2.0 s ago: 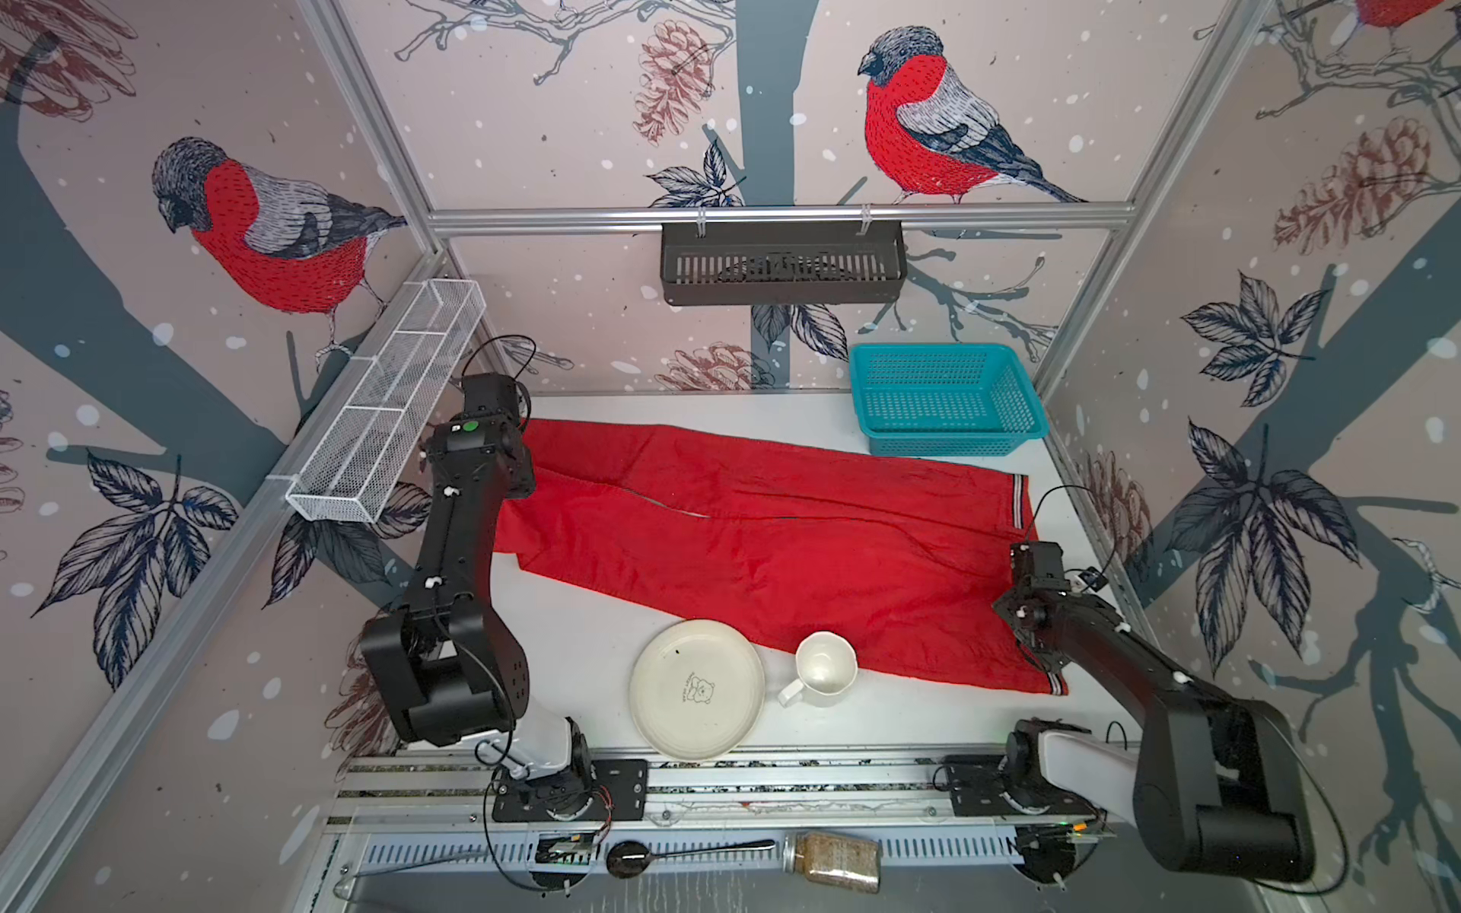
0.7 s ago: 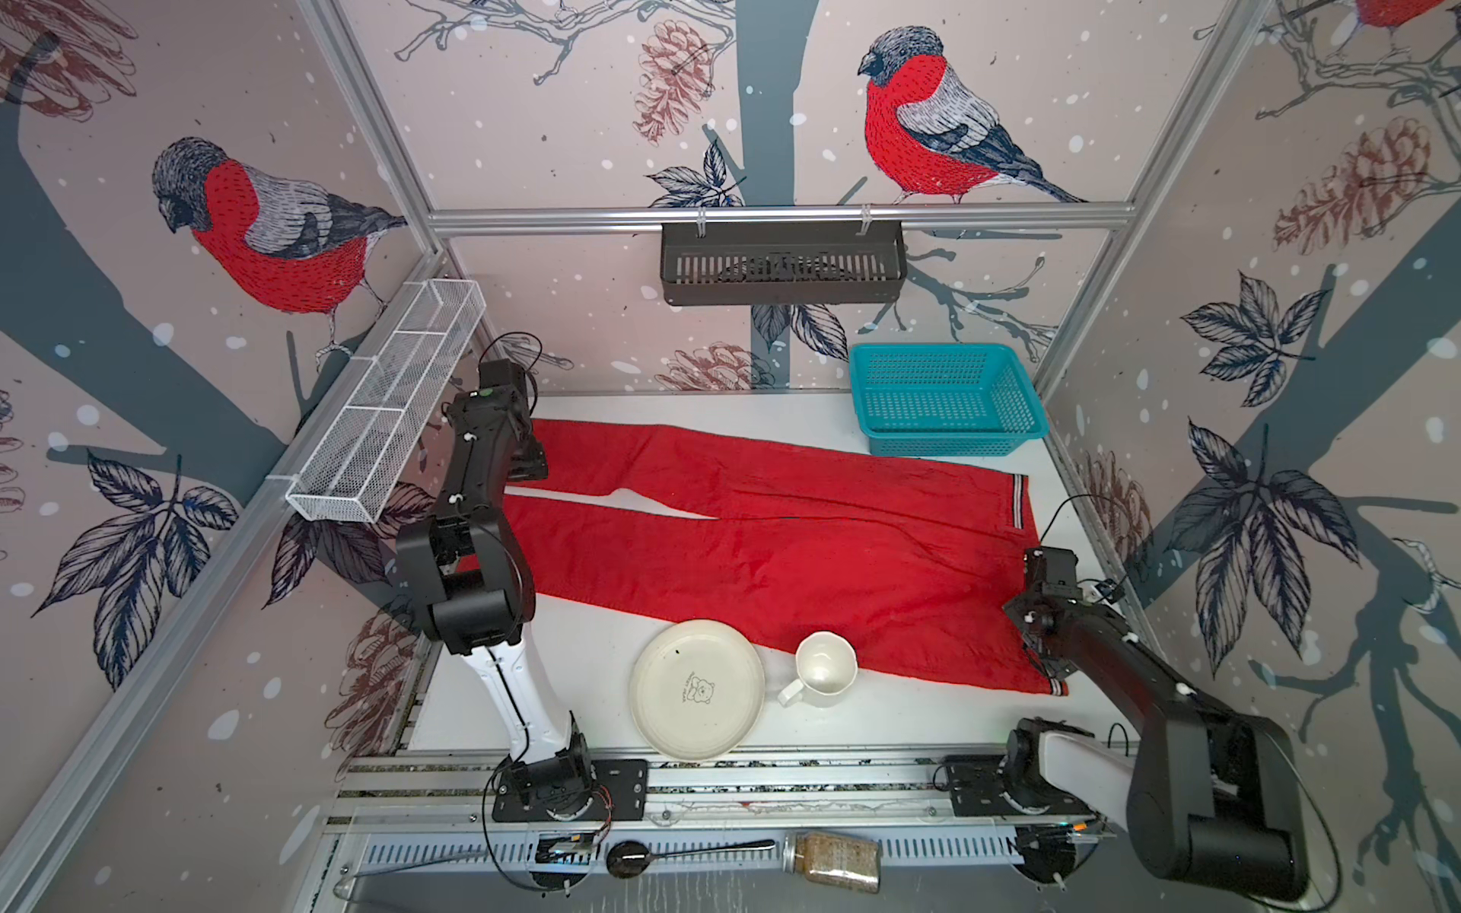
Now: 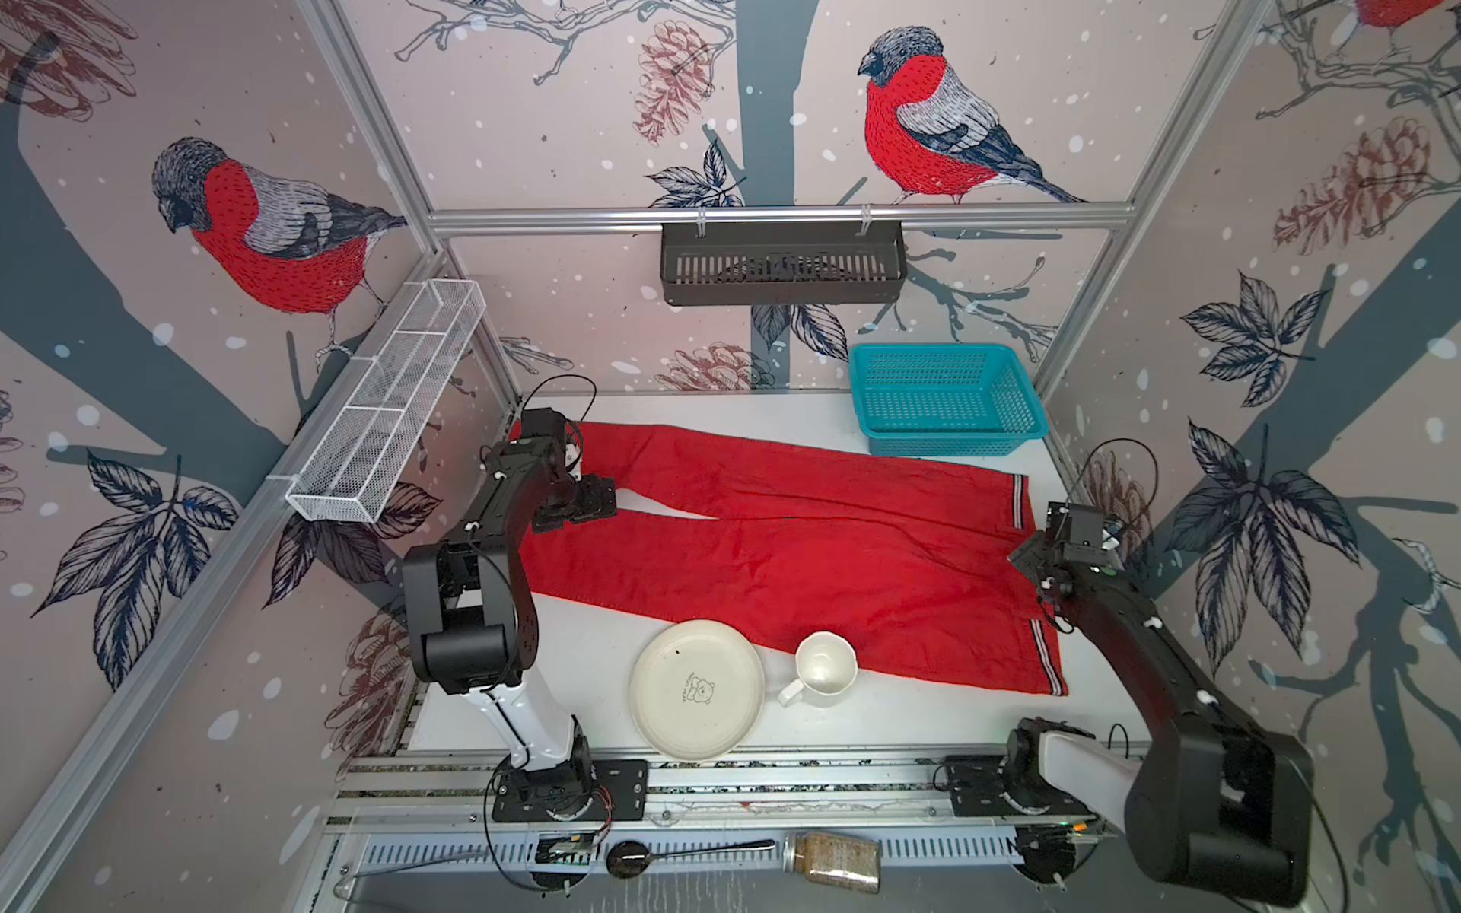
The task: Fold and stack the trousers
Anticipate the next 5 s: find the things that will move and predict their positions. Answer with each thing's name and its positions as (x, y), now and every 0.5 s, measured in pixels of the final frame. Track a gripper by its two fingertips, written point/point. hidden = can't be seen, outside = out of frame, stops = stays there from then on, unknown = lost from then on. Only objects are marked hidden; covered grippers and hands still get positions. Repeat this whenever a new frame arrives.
robot's left gripper: (567, 521)/(615, 510) (582, 543)/(628, 528) (591, 552)/(634, 537) (592, 562)/(635, 546) (577, 476)/(615, 460) (580, 466)/(613, 451) (573, 489)/(606, 473) (554, 496)/(590, 478) (542, 454)/(577, 433) (526, 457)/(561, 439) (527, 457)/(558, 442)
robot's right gripper: (1028, 551)/(1064, 586) (1002, 565)/(1037, 590) (1038, 580)/(1053, 593) (1058, 564)/(1085, 587) (984, 523)/(1023, 551) (981, 507)/(1020, 538) (1000, 490)/(1038, 522) (1011, 488)/(1049, 520) (1014, 479)/(1051, 512) (1010, 495)/(1048, 528) (1007, 495)/(1046, 527)

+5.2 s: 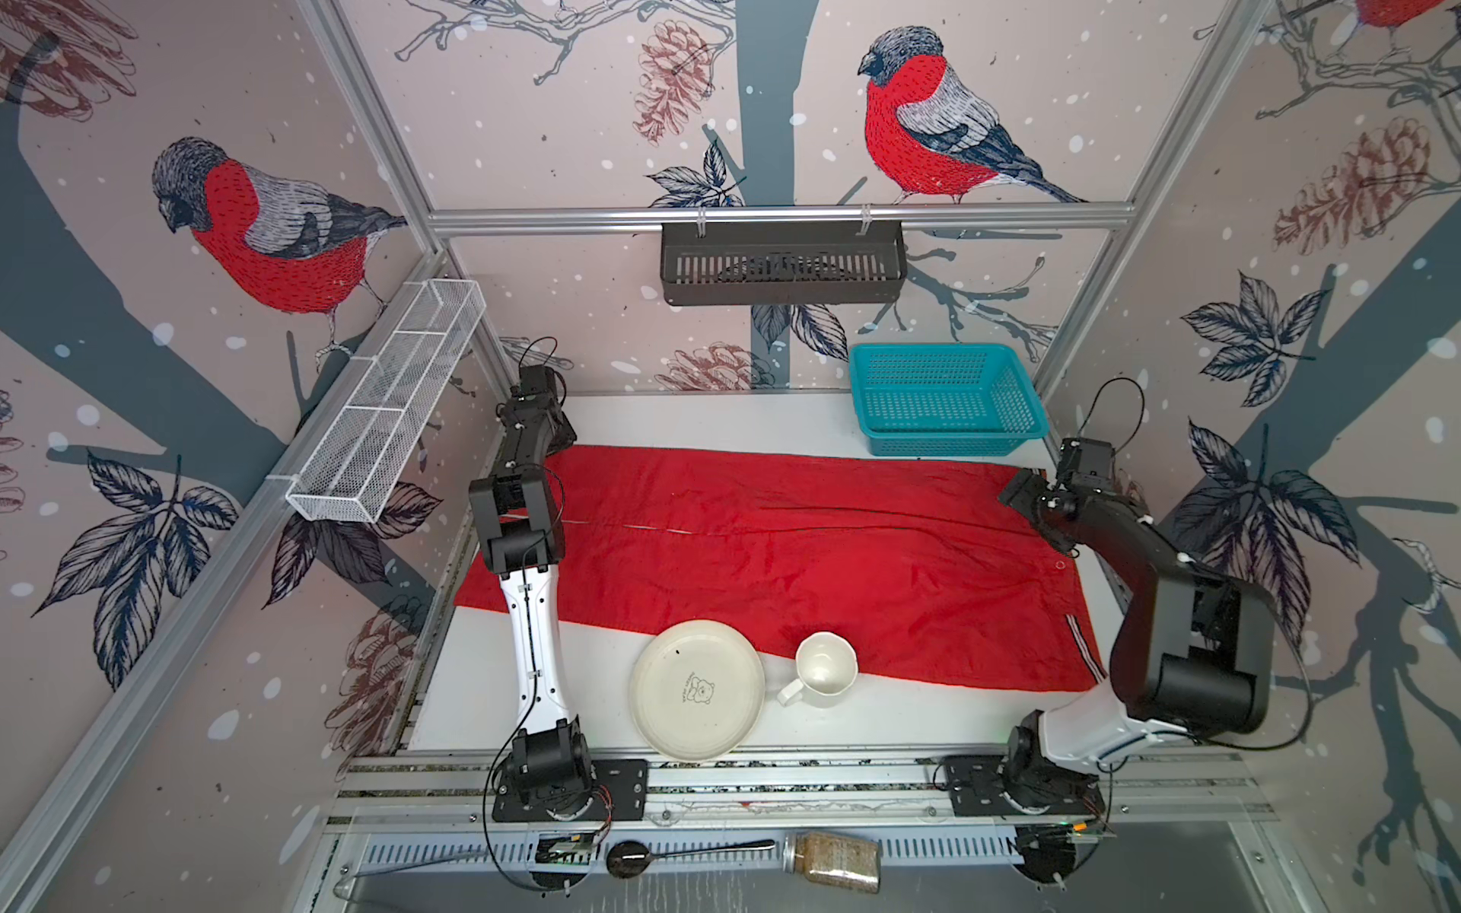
red trousers: (794, 561) (787, 559) (786, 557) (788, 559) (788, 559) (788, 559) (791, 560) (796, 567) (787, 577) (796, 558) (813, 537)
robot's left gripper: (539, 453)/(554, 446) (542, 449)/(542, 448) (549, 447)/(550, 447) (553, 456)/(554, 455) (552, 456)/(552, 456) (548, 461)/(549, 461) (544, 467)/(545, 467) (541, 508)/(541, 508) (588, 585)/(589, 584) (604, 571)/(604, 571) (602, 533)/(603, 533)
robot's right gripper: (1009, 491)/(1048, 523) (1004, 491)/(1042, 524) (1008, 462)/(1036, 492) (1012, 470)/(1048, 488) (1010, 463)/(1043, 476) (1013, 471)/(1024, 474) (1034, 459)/(1035, 459) (1032, 480)/(1033, 481) (969, 580)/(970, 581) (965, 577)/(966, 578) (996, 508)/(997, 509)

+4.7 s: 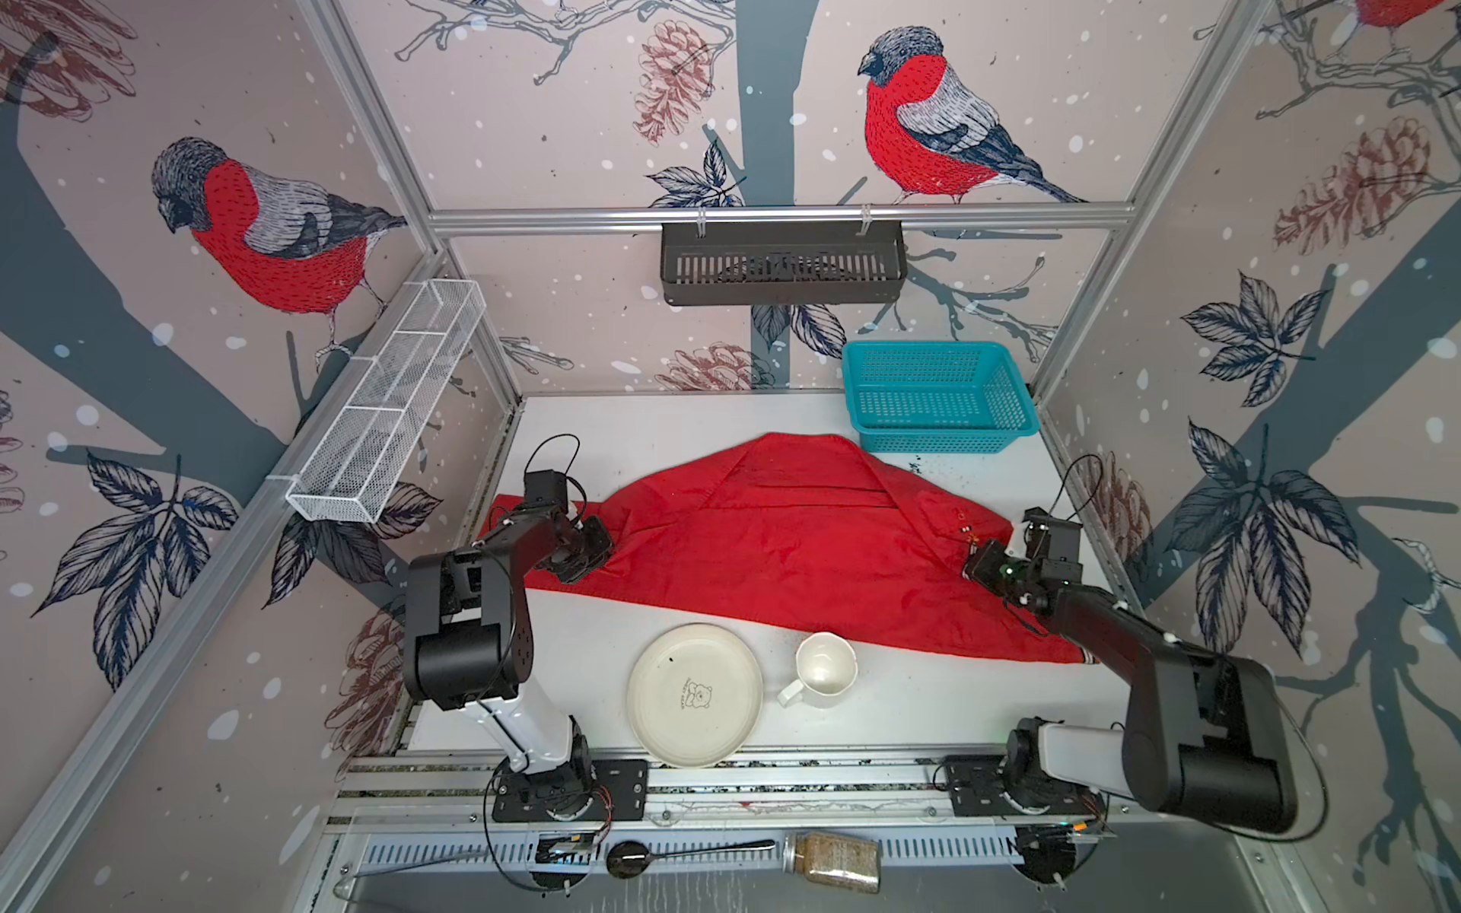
red trousers: (801, 548) (819, 532) (815, 539) (813, 541) (810, 548) (822, 550) (826, 509) (822, 518) (819, 541) (820, 567) (822, 577)
robot's left gripper: (607, 555)/(608, 555) (592, 511)/(593, 511) (533, 442)/(534, 442) (518, 423)/(519, 422) (510, 473)/(511, 473) (505, 445)/(506, 445) (517, 422)/(518, 422) (512, 436)/(513, 435) (498, 462)/(499, 461) (481, 511)/(482, 510) (487, 537)/(488, 536)
robot's right gripper: (973, 556)/(974, 557) (1007, 484)/(1007, 484) (1070, 440)/(1071, 440) (1075, 461)/(1076, 462) (1085, 513)/(1086, 514) (1119, 471)/(1120, 472) (1107, 400)/(1108, 401) (1106, 435)/(1107, 435) (1132, 485)/(1133, 486) (1130, 529)/(1131, 529) (1127, 565)/(1133, 575)

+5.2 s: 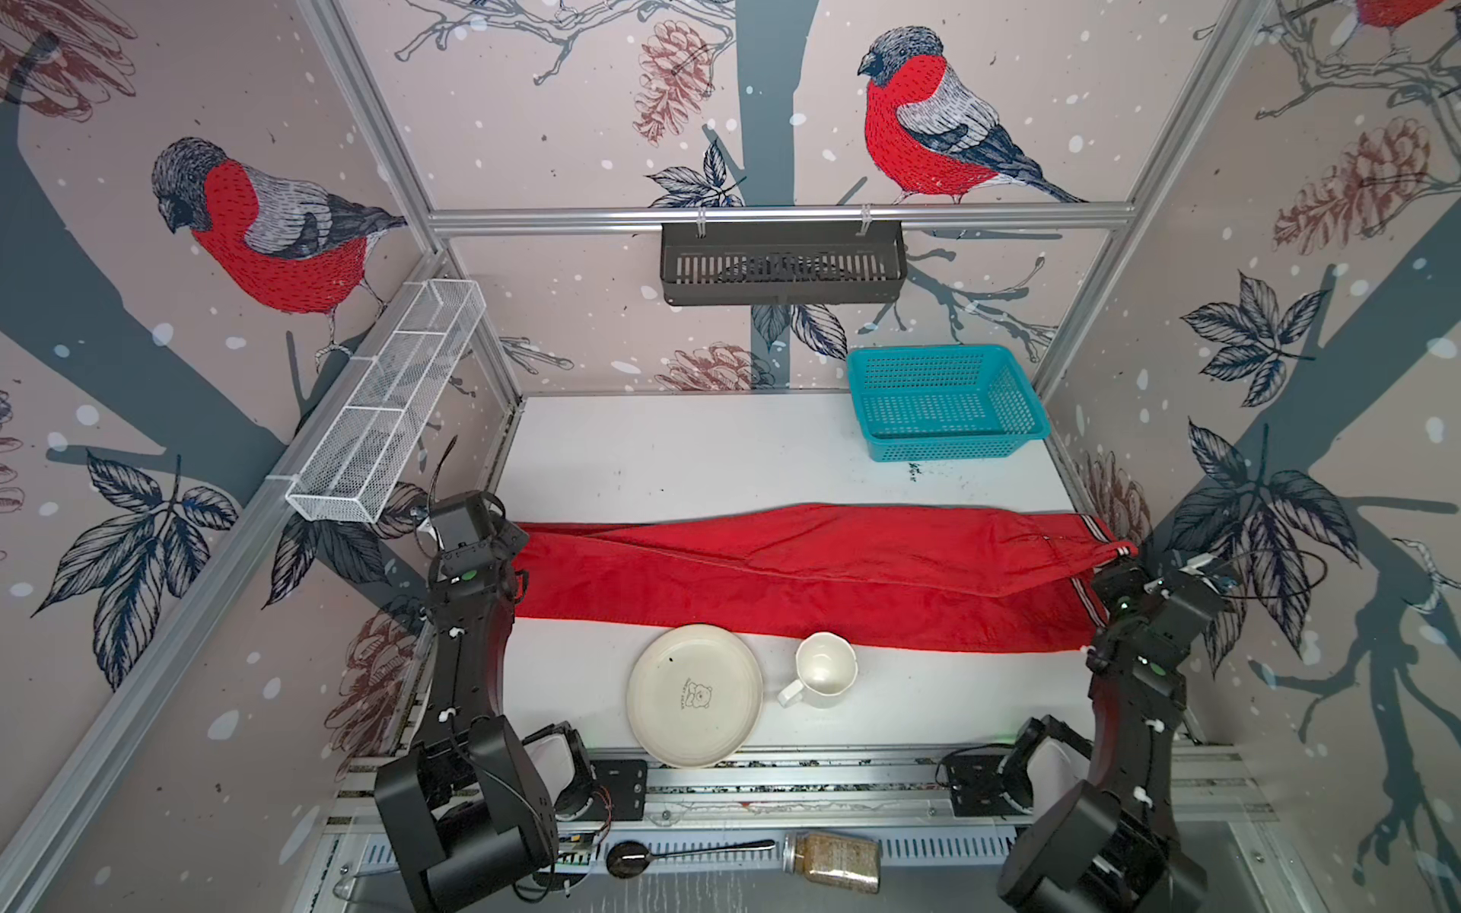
red trousers: (822, 577) (817, 577) (813, 577) (813, 577) (813, 577) (815, 551) (815, 543) stops
robot's left gripper: (487, 536)/(487, 535) (469, 534)/(484, 517) (476, 503)/(512, 478) (610, 528)/(631, 520) (633, 581)/(645, 576) (641, 553)/(650, 549) (616, 521)/(643, 509) (557, 563)/(594, 534) (531, 568)/(563, 534) (547, 518)/(549, 516) (525, 473)/(526, 472)
robot's right gripper: (1122, 555)/(1139, 579) (1146, 533)/(1170, 570) (1005, 550)/(1031, 575) (966, 565)/(993, 588) (964, 572)/(990, 594) (960, 550)/(987, 571) (984, 516)/(1014, 539) (1051, 561)/(1074, 597) (1046, 560)/(1058, 582) (1066, 548)/(1067, 550) (1087, 502)/(1088, 504)

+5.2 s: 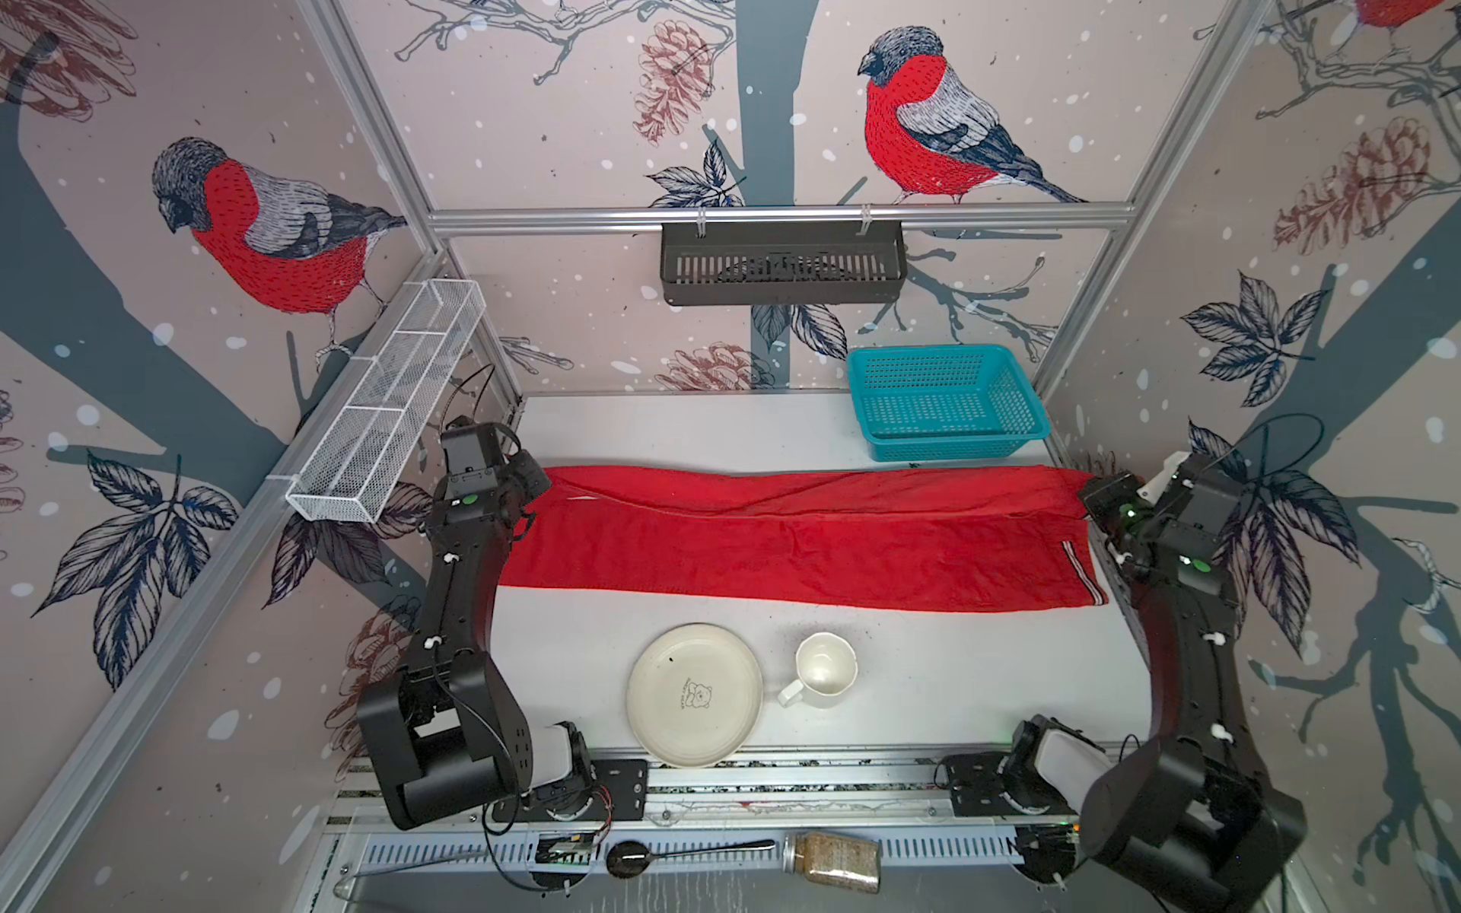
robot's left gripper: (520, 475)/(521, 475) (522, 511)/(523, 510) (531, 529)/(532, 528) (524, 536)/(537, 527) (525, 551)/(541, 536) (555, 494)/(556, 494) (578, 430)/(579, 430) (544, 511)/(545, 511) (508, 527)/(519, 521) (512, 552)/(541, 520) (519, 536)/(538, 512)
robot's right gripper: (1096, 480)/(1097, 482) (1069, 578)/(1070, 579) (1064, 600)/(1068, 609) (1054, 534)/(1072, 563) (984, 539)/(1003, 563) (996, 569)/(1015, 592) stops

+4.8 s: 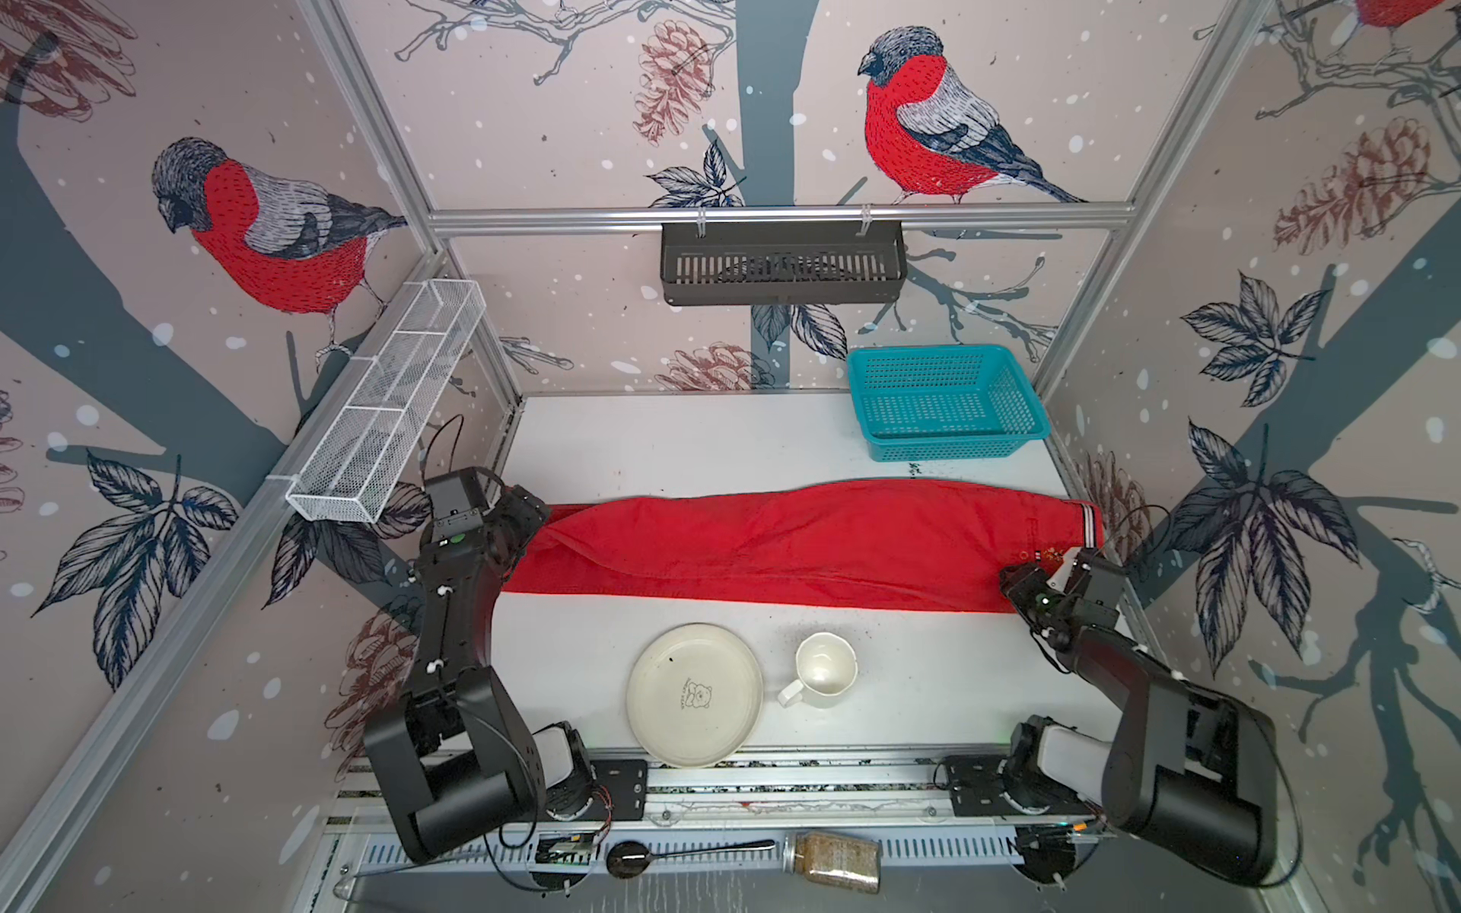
robot's left gripper: (513, 536)/(540, 501) (516, 530)/(516, 530) (521, 437)/(522, 437) (510, 498)/(511, 498) (513, 560)/(515, 558) (504, 590)/(524, 563) (454, 547)/(494, 515) (494, 556)/(527, 544) (509, 564)/(511, 563) (491, 508)/(492, 508) (487, 530)/(488, 529)

